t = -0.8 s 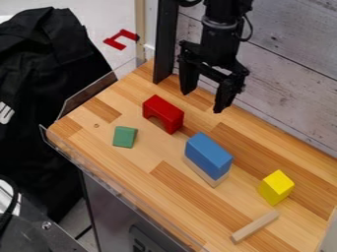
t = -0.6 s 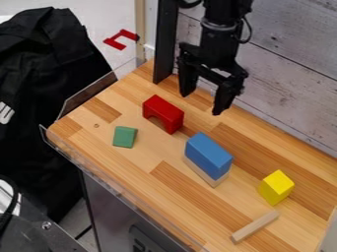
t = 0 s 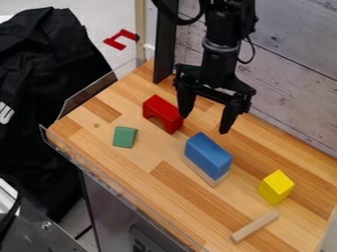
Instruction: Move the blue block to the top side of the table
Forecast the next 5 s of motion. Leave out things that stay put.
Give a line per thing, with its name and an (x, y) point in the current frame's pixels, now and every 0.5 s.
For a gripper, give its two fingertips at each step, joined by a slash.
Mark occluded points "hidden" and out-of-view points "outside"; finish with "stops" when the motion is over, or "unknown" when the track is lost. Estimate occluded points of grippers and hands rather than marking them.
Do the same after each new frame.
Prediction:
blue rectangular block: (209, 156) (209, 156) (209, 156) (209, 156) (209, 156) (209, 156) (209, 156) (209, 156) (210, 155) (211, 154) (218, 147)
black robot gripper: (184, 117)/(223, 133) (196, 125)/(238, 133) (201, 140)/(242, 138) (203, 145)/(241, 136) (197, 142)/(231, 133) (188, 153)/(219, 141) (192, 155)/(222, 140) (196, 155)/(226, 139) (200, 156)/(226, 142) (204, 159)/(226, 146) (212, 154)/(231, 143)

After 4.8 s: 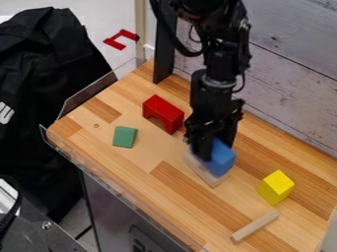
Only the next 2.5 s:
blue rectangular block: (212, 153) (226, 138) (234, 133) (233, 143) stops
black robot gripper: (206, 160)/(225, 149) (221, 145)/(239, 134) (228, 142)/(246, 130) (227, 154)/(245, 141) (225, 143)/(253, 128) (221, 103)/(262, 96)

